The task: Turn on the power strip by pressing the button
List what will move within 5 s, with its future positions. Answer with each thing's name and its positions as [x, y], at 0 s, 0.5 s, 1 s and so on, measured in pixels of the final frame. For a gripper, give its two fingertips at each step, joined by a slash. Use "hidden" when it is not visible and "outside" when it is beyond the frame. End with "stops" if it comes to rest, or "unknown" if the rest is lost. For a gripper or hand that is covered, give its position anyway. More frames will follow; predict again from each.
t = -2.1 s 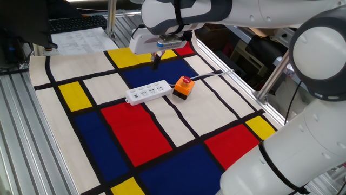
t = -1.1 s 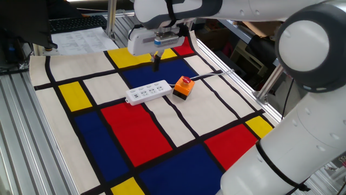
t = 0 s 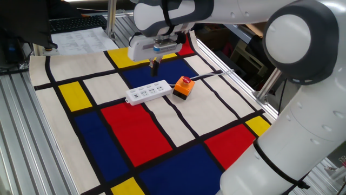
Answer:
gripper: [153, 76]/[153, 76] [153, 77]/[153, 77] [152, 76]/[152, 76] [152, 76]/[152, 76] [153, 77]/[153, 77] [152, 76]/[152, 76] [152, 77]/[152, 77] [151, 78]/[151, 78] [147, 83]/[147, 83] stops

